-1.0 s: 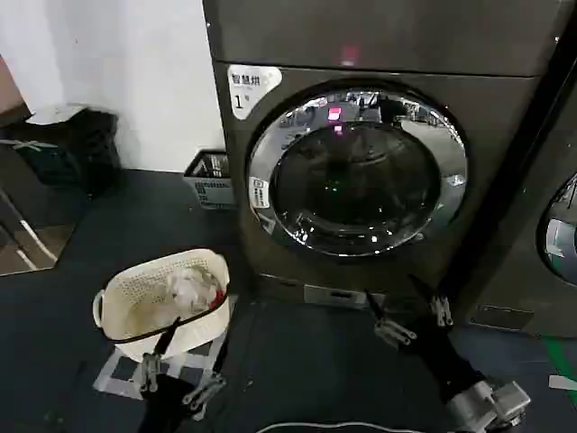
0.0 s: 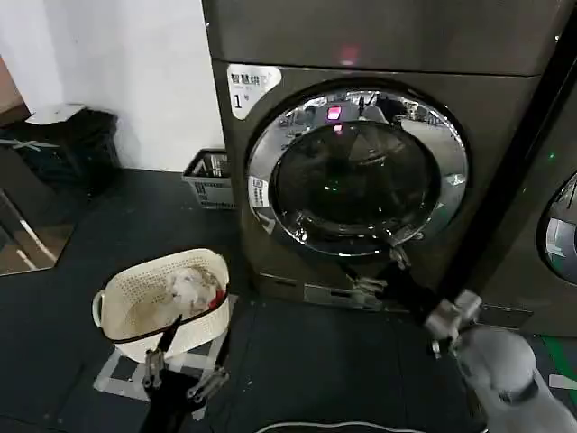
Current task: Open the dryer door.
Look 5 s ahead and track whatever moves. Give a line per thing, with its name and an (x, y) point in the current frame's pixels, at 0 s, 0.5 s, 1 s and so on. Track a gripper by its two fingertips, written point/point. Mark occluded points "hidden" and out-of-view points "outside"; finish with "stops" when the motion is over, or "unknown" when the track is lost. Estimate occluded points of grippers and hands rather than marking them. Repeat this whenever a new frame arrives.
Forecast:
round dryer door: (358, 171) (358, 171) (358, 171) (358, 171) (358, 171) (357, 183) (357, 197) (363, 216) (375, 232) (403, 250) (484, 281)
robot's left gripper: (190, 316)/(234, 329) (191, 317)/(235, 330) (187, 314)/(231, 324) (176, 307)/(220, 316) (144, 292)/(186, 296) (140, 255)/(175, 262) (175, 219)/(200, 230) (224, 194)/(242, 205) (301, 201)/(315, 219) (346, 248)/(357, 276) (399, 275)/(413, 310)
robot's right gripper: (337, 250)/(362, 228) (297, 231)/(319, 210) (268, 214)/(289, 194) (258, 209)/(279, 190) (253, 210)/(273, 190) (254, 229)/(269, 206) (277, 279)/(282, 246) (329, 332)/(325, 289) (434, 294)/(443, 262) outside outside

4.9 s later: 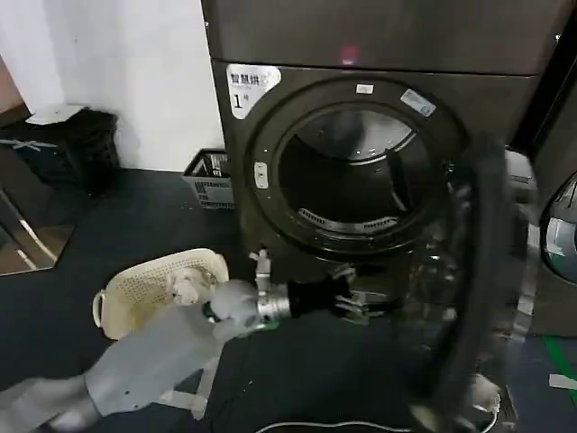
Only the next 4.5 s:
round dryer door: (472, 281) (528, 281) (555, 280) (563, 277) stops
robot's left gripper: (389, 272)/(402, 306) (440, 282)/(457, 319) (486, 288)/(506, 329) (522, 279)/(544, 321) (500, 261)/(522, 298) (522, 267)/(544, 311) (451, 246)/(469, 291) (320, 246)/(327, 285) (224, 246)/(225, 281) (168, 255)/(161, 289)

